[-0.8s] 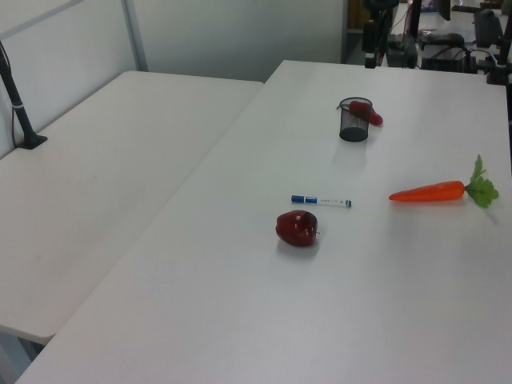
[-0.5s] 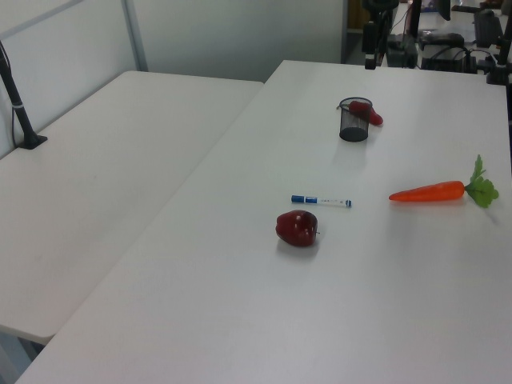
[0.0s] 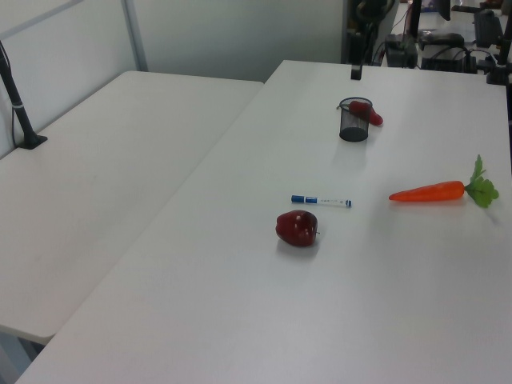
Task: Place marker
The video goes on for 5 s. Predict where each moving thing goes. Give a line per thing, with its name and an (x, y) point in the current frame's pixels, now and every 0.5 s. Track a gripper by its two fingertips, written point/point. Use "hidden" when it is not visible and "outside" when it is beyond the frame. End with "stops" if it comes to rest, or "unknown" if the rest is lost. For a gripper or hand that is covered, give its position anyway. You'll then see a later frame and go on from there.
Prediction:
blue and white marker: (321, 201) (321, 201) (321, 201) (321, 201) (321, 201) (320, 201) (315, 184) (326, 116) (336, 71) (340, 72) (345, 78)
gripper: (366, 62)/(357, 78) (341, 105)/(332, 123) (325, 147)/(317, 167) (319, 169)/(313, 190) (311, 185)/(305, 201) (306, 199)/(305, 202) (301, 182)/(300, 185) (312, 113)/(309, 116) (325, 63)/(321, 65) (329, 50)/(326, 51) (336, 74)/(333, 76)

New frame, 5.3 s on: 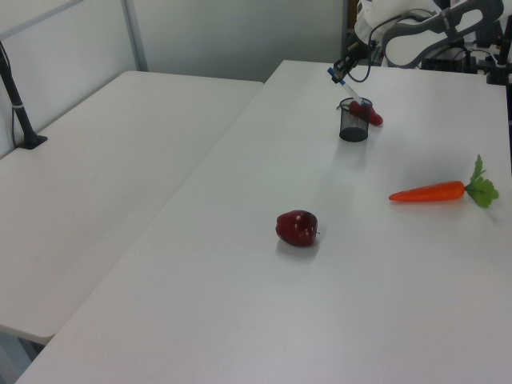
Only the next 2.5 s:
blue and white marker: (347, 87) (347, 87) (353, 115) stops
gripper: (338, 79)/(335, 81) (338, 79)/(335, 81) (344, 71)/(329, 81) (335, 66)/(317, 80) (336, 75)/(321, 92) (366, 66)/(357, 85)

